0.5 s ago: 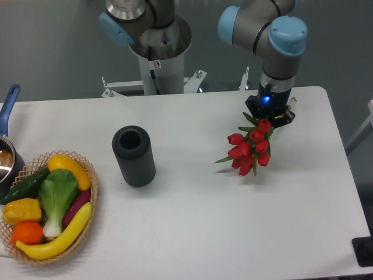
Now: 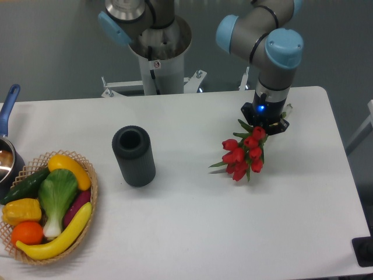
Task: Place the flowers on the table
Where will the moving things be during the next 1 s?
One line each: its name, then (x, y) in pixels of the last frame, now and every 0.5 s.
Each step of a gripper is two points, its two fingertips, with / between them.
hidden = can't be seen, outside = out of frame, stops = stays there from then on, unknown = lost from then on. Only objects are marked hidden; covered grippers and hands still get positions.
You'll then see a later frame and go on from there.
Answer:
red tulip bouquet: (247, 150) (238, 157) (233, 160)
gripper: (259, 136)/(259, 136) (249, 147)/(249, 147) (259, 158)/(237, 143)

